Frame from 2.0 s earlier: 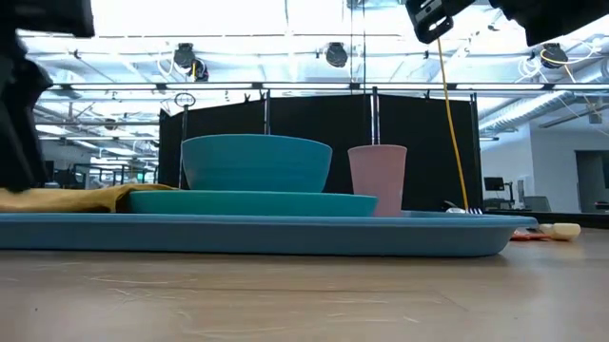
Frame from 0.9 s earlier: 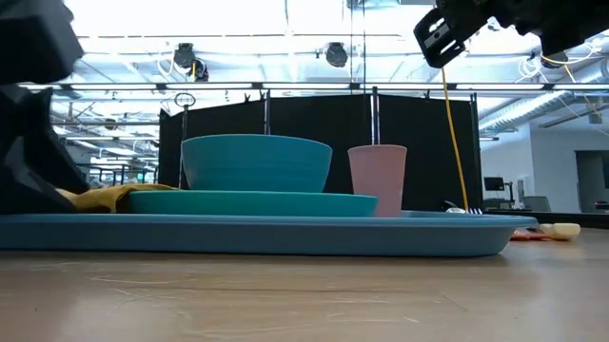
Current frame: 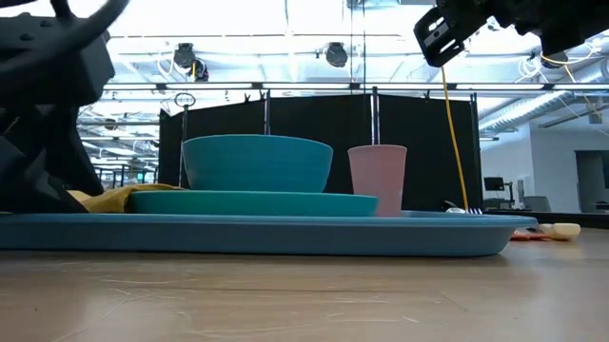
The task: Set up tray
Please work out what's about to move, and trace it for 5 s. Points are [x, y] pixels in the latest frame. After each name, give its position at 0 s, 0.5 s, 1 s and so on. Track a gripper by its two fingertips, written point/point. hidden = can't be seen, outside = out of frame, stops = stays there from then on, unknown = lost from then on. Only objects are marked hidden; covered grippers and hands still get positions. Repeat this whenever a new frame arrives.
yellow cloth napkin: [84, 200] [84, 200] [91, 200] [93, 198] [92, 191] [83, 166] [94, 114] [109, 138] [105, 128] [120, 106] [114, 133]
robot's left gripper: [94, 203]/[82, 229] [106, 206]/[93, 234] [123, 211]/[112, 236] [111, 209]/[111, 210] [80, 187]/[80, 188] [50, 134]/[50, 134] outside [117, 58]/[117, 58] [117, 34]/[117, 34] [107, 21]/[107, 21] [70, 102]/[70, 102]

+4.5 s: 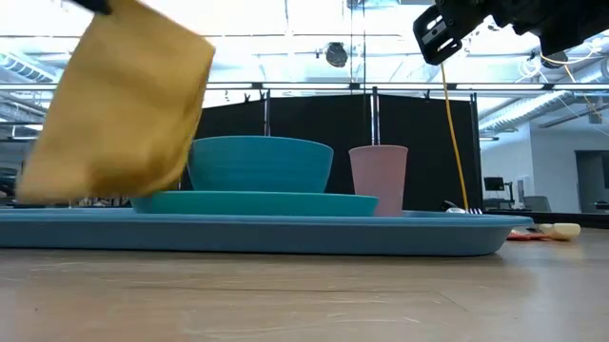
yellow cloth napkin: [120, 106] [114, 133] [107, 159] [104, 178] [88, 193] [72, 202] [72, 202] [72, 203] [72, 205] [72, 205] [67, 205]
blue tray: [259, 233] [259, 233] [259, 233] [259, 233] [259, 233] [259, 233] [259, 233] [259, 233] [259, 233] [271, 234] [279, 235]
teal bowl: [259, 169] [259, 169] [259, 169] [259, 169] [259, 169] [259, 169] [259, 169] [259, 169] [259, 169] [270, 167] [272, 166]
robot's left gripper: [107, 21]/[107, 21] [70, 102]/[70, 102] [100, 107]/[100, 107] [121, 139]/[121, 139] [114, 150]/[119, 152] [90, 157]/[102, 163] [94, 175]/[94, 175] [110, 206]/[111, 206] [106, 236]/[107, 236] [94, 242]/[94, 242] [78, 231]/[78, 231]

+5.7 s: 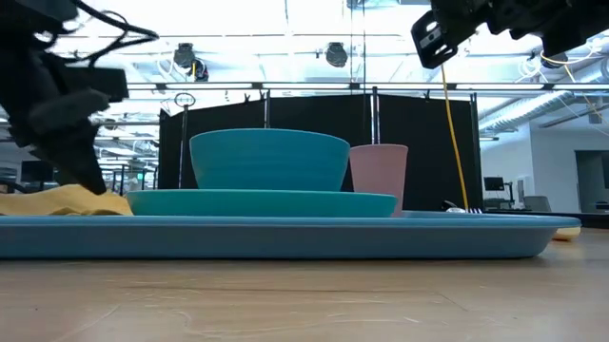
yellow cloth napkin: [63, 204] [63, 207] [67, 211] [67, 211] [67, 211] [67, 211] [89, 211] [95, 211] stops
blue tray: [278, 236] [278, 236] [278, 236] [278, 236] [278, 236] [278, 236] [295, 236] [300, 236] stops
teal plate: [261, 204] [261, 204] [261, 204] [261, 204] [261, 204] [261, 204] [282, 204] [289, 204] stops
teal bowl: [269, 165] [269, 165] [269, 165] [269, 165] [269, 165] [269, 165] [288, 165] [294, 165] stops
pink cup: [379, 181] [379, 181] [379, 181] [379, 181] [379, 181] [379, 181] [392, 181] stops
robot's left gripper: [105, 193]/[105, 193] [94, 224]/[95, 224] [122, 224]/[123, 224] [133, 219]/[134, 219] [132, 204]/[132, 204] [102, 214]/[102, 214] [111, 238]/[111, 238] [121, 232]/[121, 232] [146, 159]/[146, 158] [127, 66]/[127, 65] [125, 56]/[125, 55]
robot's right gripper: outside outside outside/[412, 0] outside/[412, 1] outside/[412, 1] outside/[412, 0] outside/[412, 1] outside/[411, 2] outside/[411, 2] outside/[394, 19] [388, 61]/[381, 80]

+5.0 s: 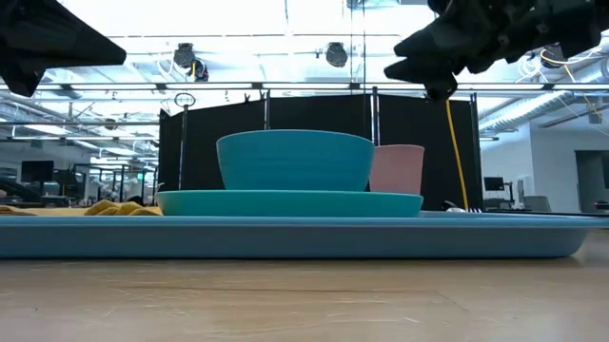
robot's left gripper: [125, 56]/[125, 55] [141, 66]/[141, 62] [160, 73]/[161, 72] stops
robot's right gripper: [388, 61]/[381, 80] [398, 87]/[392, 105] [407, 136]/[408, 150] [413, 157]/[417, 168] [429, 186]/[437, 194] [458, 180]/[464, 185] [491, 192]/[504, 195] [486, 199]/[501, 202] [489, 219]/[504, 218] [488, 230]/[503, 228] [486, 240]/[500, 237]

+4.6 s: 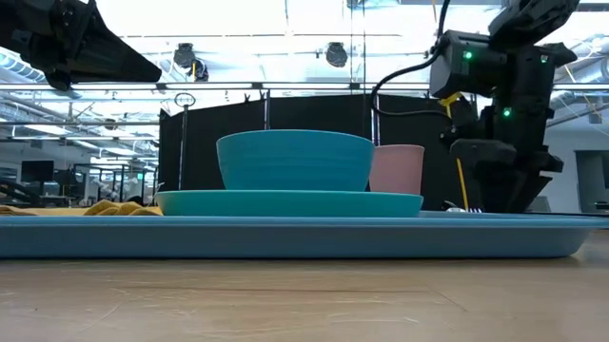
yellow cloth napkin: [95, 211] [95, 211] [86, 211] [77, 211] stops
blue tray: [301, 236] [301, 236] [294, 236] [287, 236] stops
teal plate: [289, 204] [289, 204] [281, 204] [273, 204] stops
teal bowl: [295, 165] [295, 165] [287, 165] [279, 165] stops
pink cup: [395, 181] [395, 181] [389, 181] [384, 181] stops
fork with orange handle: [509, 226] [509, 226] [513, 226] [517, 227] [517, 213] [513, 194] [507, 176] [448, 108] hidden hidden hidden
robot's left gripper: [161, 76]/[162, 74] [160, 76]/[161, 74] [160, 76]/[161, 75] [160, 76]/[161, 75] [160, 77]/[161, 75] [160, 77]/[161, 75] [160, 77]/[161, 75] [161, 76]/[162, 73] [200, 16]/[200, 12] [258, 13]/[262, 10] [311, 19]/[332, 23]
robot's right gripper: [489, 232]/[503, 230] [486, 240]/[499, 237] [488, 239]/[490, 238] [490, 238]/[491, 238] [492, 217]/[493, 217] [491, 202]/[492, 202] [480, 181]/[480, 181] [415, 99]/[415, 99] outside outside outside

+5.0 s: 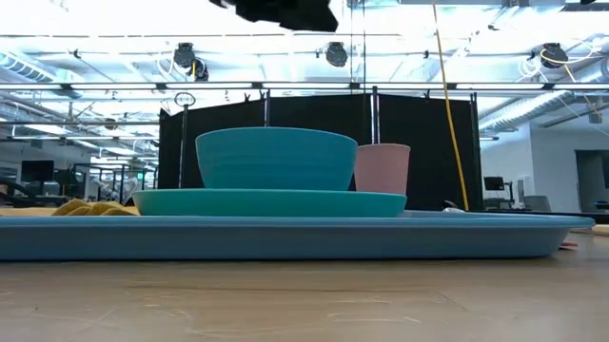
robot's left gripper: [311, 19]/[332, 23] outside outside outside outside outside outside outside outside outside outside

